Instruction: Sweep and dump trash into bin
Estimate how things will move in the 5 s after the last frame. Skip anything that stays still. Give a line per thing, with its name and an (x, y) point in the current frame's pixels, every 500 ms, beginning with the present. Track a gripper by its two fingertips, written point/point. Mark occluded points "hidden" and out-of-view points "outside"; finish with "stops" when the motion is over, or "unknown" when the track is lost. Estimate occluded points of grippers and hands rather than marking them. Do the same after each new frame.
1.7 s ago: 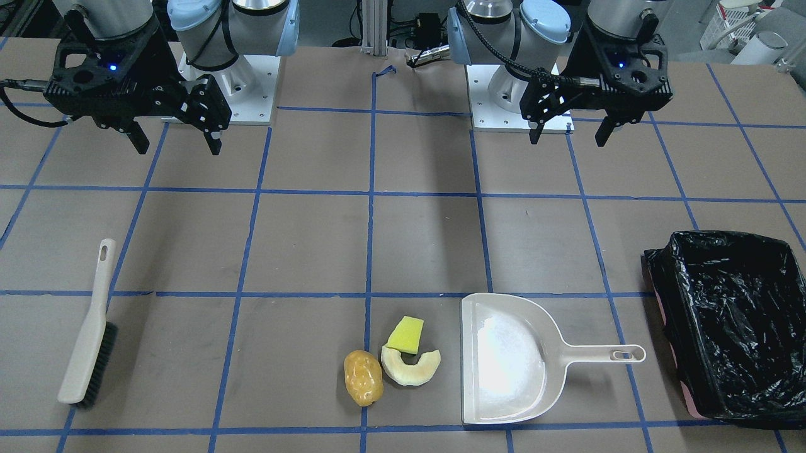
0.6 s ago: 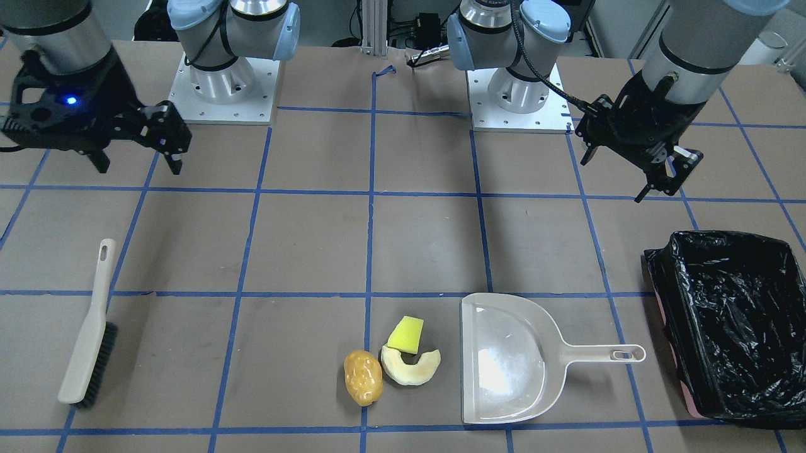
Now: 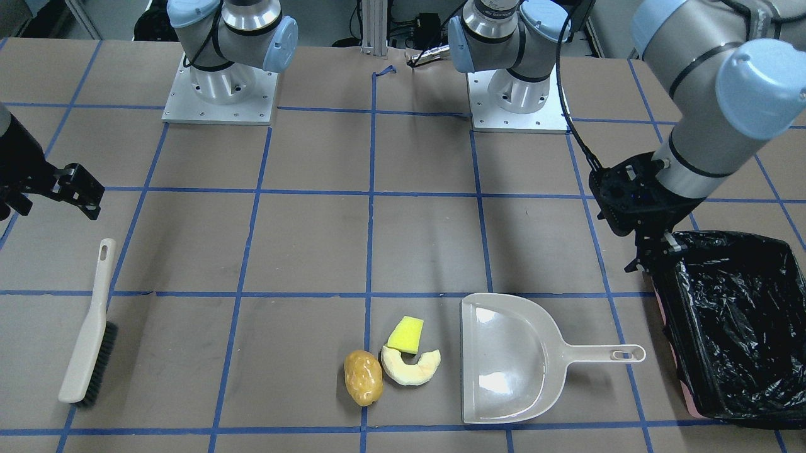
white hand brush: (91, 332) (91, 332) (91, 332) (91, 332) (91, 332) (91, 332) (91, 332) (94, 334) (105, 337) (168, 336) (241, 331)
robot's left gripper: (627, 269)/(602, 221) (629, 313)/(612, 265) (630, 343)/(613, 294) (613, 363)/(599, 313) (608, 370)/(595, 321) (605, 370)/(592, 321) (603, 369)/(591, 320) (601, 369)/(589, 320) (596, 363)/(589, 329) (595, 356)/(591, 338) (595, 356)/(591, 339)
robot's right gripper: (95, 216)/(32, 212) (90, 245)/(34, 242) (106, 254)/(53, 254) (120, 261)/(72, 261) (124, 264)/(82, 263) (121, 265)/(91, 264) (121, 266)/(93, 265) (118, 268)/(105, 267) (128, 271)/(114, 271) (197, 266)/(183, 266) (263, 260)/(250, 259)

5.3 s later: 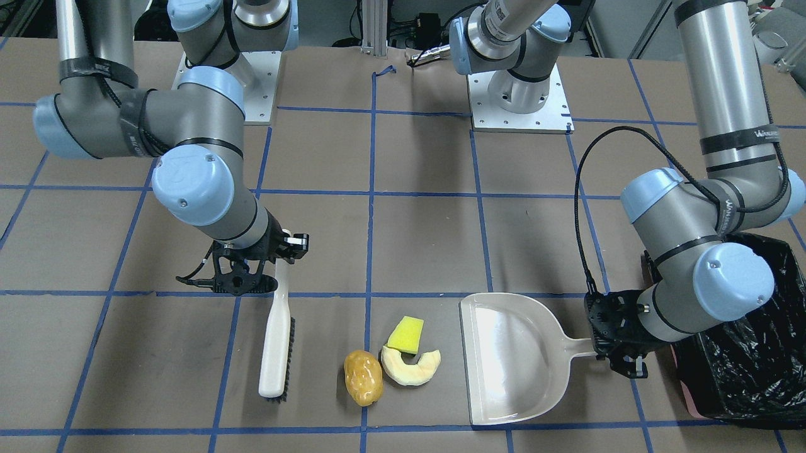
white hand brush: (277, 330) (301, 328) (325, 327) (351, 326) (385, 325) (419, 323) (452, 316) (468, 311) (453, 312) (437, 314) (396, 318)
yellow-green sponge: (405, 333) (405, 333) (405, 333) (410, 332) (428, 327) (447, 321) (482, 319) (507, 317) (511, 317) (514, 317) (519, 317)
pale curved food slice: (411, 367) (411, 367) (411, 367) (418, 367) (449, 363) (481, 360) (501, 358) (515, 355) (517, 353) (520, 350) (524, 348)
orange-brown potato: (363, 377) (364, 378) (366, 378) (375, 379) (411, 379) (446, 379) (476, 383) (497, 386) (498, 383) (499, 381) (504, 379)
robot's right gripper: (291, 258)/(278, 258) (325, 262)/(312, 262) (346, 259)/(333, 258) (369, 259)/(357, 258) (399, 258)/(387, 256) (433, 259)/(421, 259) (465, 256)/(453, 256) (492, 247)/(480, 246) (507, 241)/(494, 240) (493, 246)/(479, 244) (429, 247)/(416, 243)

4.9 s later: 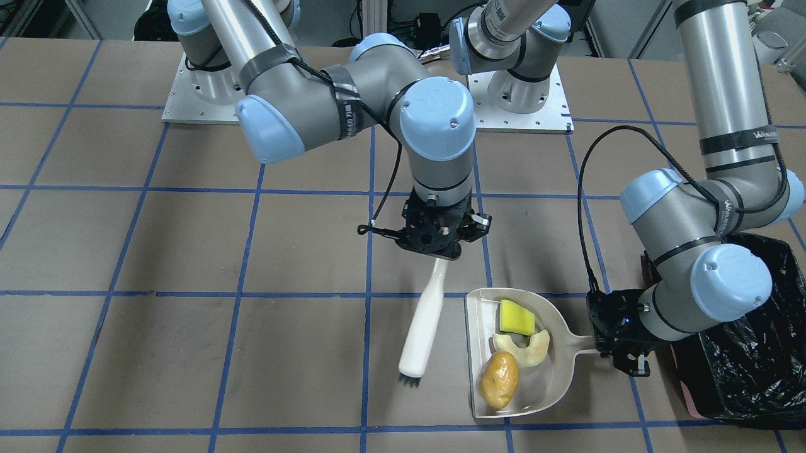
white hand brush: (426, 315) (315, 327) (204, 340) (135, 343) (107, 335) (87, 333) (78, 334) (84, 332) (88, 332) stops
white dustpan: (530, 351) (542, 351) (554, 351) (587, 342) (641, 323) (702, 307) (763, 293) (785, 276) (798, 260) (802, 248) (804, 244)
yellow-green sponge: (516, 317) (525, 316) (534, 315) (562, 304) (610, 284) (667, 269) (727, 258) (751, 243) (767, 228) (776, 215) (784, 210)
pale curved food slice: (521, 349) (533, 348) (545, 347) (576, 335) (629, 313) (692, 296) (755, 282) (776, 267) (789, 251) (793, 239) (796, 236)
orange-brown potato: (500, 379) (516, 380) (531, 382) (572, 374) (640, 356) (715, 339) (786, 320) (799, 302) (805, 282) (805, 268) (804, 267)
robot's left gripper: (602, 354)/(599, 336) (602, 356)/(598, 338) (621, 352)/(616, 334) (651, 333)/(644, 315) (708, 303)/(697, 284) (784, 275)/(769, 258) outside outside outside outside outside
robot's right gripper: (455, 242)/(442, 239) (351, 269)/(337, 265) (237, 280)/(222, 277) (154, 265)/(139, 263) (125, 260)/(111, 259) (119, 265)/(105, 265) (106, 265)/(92, 265) (109, 265)/(95, 264) (111, 265)/(97, 265) (112, 267)/(98, 267) (118, 268)/(84, 268)

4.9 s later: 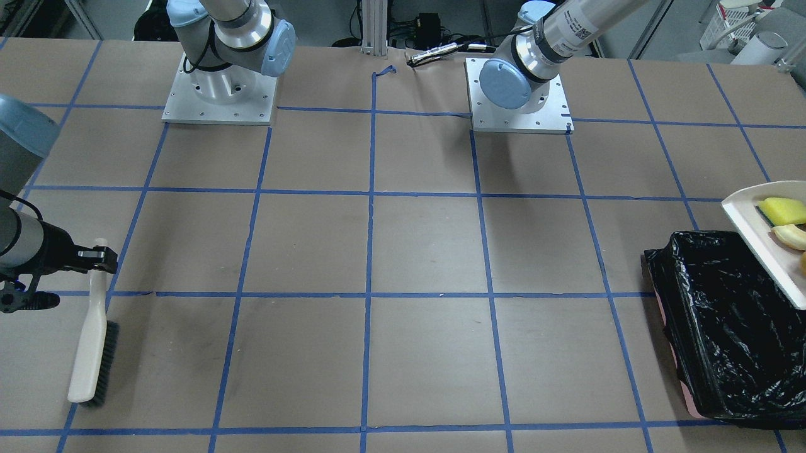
white dustpan: (804, 244) (804, 243) (804, 244) (804, 248) (804, 252) (805, 256) (805, 258) (805, 260) (794, 266) (771, 277) (733, 291)
yellow-green sponge: (783, 210) (786, 211) (789, 214) (790, 221) (791, 228) (783, 237) (748, 251) (714, 266) (696, 273) hidden hidden
pale curved food slice: (796, 235) (797, 237) (797, 240) (798, 248) (799, 256) (791, 266) (759, 281) (727, 296) (710, 303) hidden hidden
orange-brown potato: (805, 264) (801, 273) (799, 281) (801, 286) (802, 292) (794, 299) (761, 312) (727, 325) (710, 331) hidden hidden
robot's right gripper: (114, 268)/(92, 268) (112, 265)/(61, 264) (80, 259)/(21, 256) (101, 226)/(29, 229) (175, 206)/(102, 211) (237, 203)/(172, 205) stops

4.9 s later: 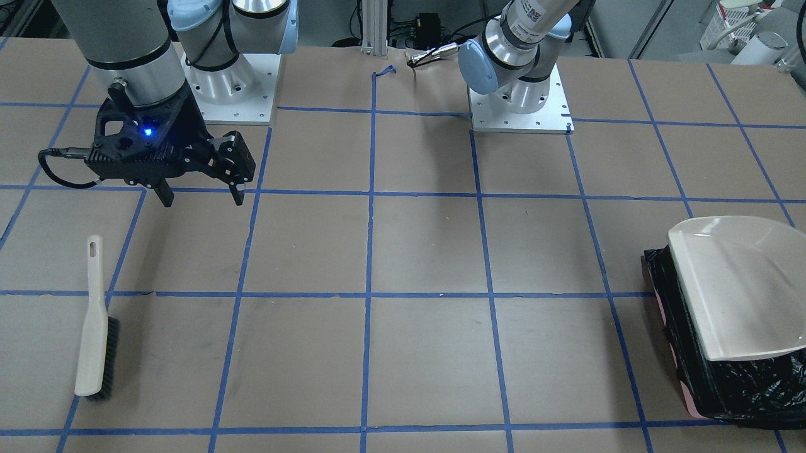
white dustpan: (754, 286) (676, 307) (597, 329) (550, 341) (535, 344) (520, 346) (515, 344) stops
robot's left gripper: outside (776, 323)/(767, 302) (678, 341)/(672, 321) (621, 341)/(616, 322) (602, 340)/(599, 322) (591, 351)/(588, 334) (582, 349)/(580, 331) (586, 354)/(581, 324) (603, 347)/(594, 307) (592, 298)/(572, 258) (591, 227)/(551, 197)

